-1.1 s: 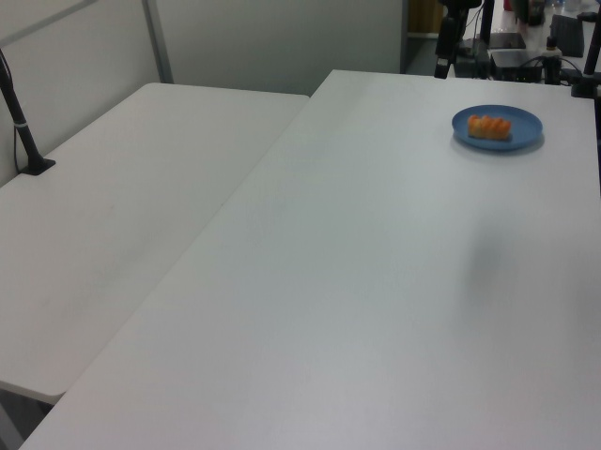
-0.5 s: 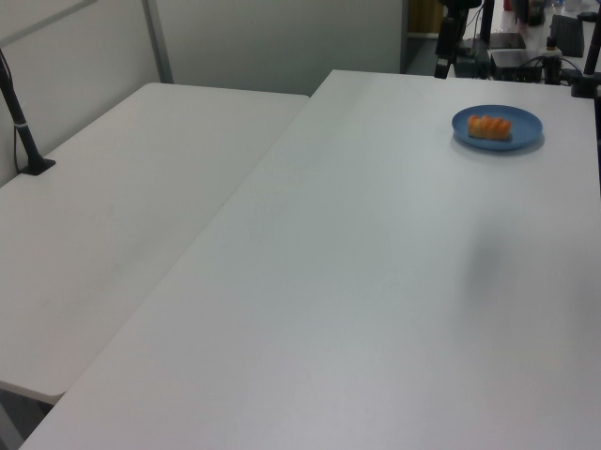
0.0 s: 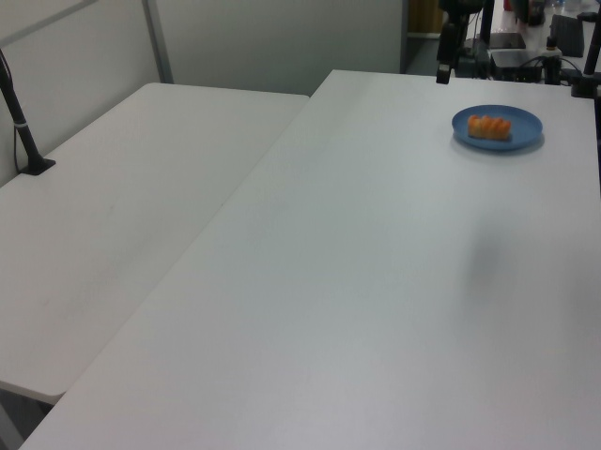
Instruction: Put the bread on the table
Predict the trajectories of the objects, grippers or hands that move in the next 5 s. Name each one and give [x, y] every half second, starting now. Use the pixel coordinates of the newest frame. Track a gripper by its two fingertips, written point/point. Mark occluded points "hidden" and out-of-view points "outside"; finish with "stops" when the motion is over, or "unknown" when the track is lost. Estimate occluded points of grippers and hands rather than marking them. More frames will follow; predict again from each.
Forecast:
bread roll: [489, 127] [489, 127] [489, 127] [489, 127] [489, 127] [489, 127] [489, 127] [489, 125] [488, 108] [485, 73] [487, 65]
gripper: [450, 69]/[442, 84] [451, 70]/[441, 85] [454, 51]/[442, 65] [474, 53]/[462, 67] [483, 84]/[473, 100] [487, 108]/[481, 124] [491, 121]/[487, 136] [490, 126]/[488, 135] [489, 106]/[486, 115] [483, 75]/[481, 83] [487, 60]/[490, 67]

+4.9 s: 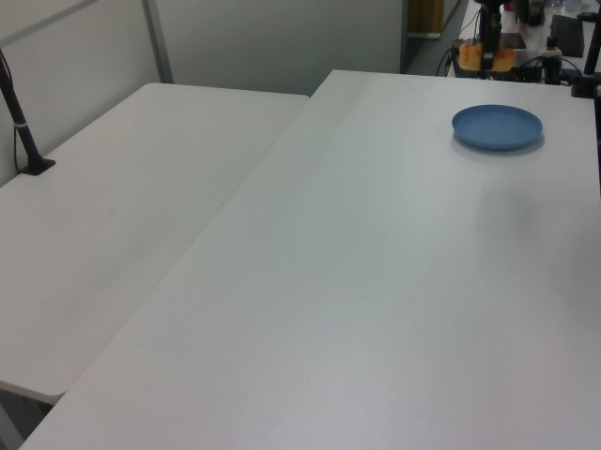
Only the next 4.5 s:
bread roll: [486, 58] [489, 86] [489, 176] [473, 269] [468, 337] [466, 353] stops
gripper: [484, 60]/[486, 68] [485, 91]/[490, 99] [490, 174]/[497, 187] [471, 268]/[475, 285] [468, 336]/[470, 355] [466, 349]/[466, 372] [464, 314]/[462, 353] [447, 191]/[432, 219] [465, 91]/[445, 111] [470, 68]/[454, 83]

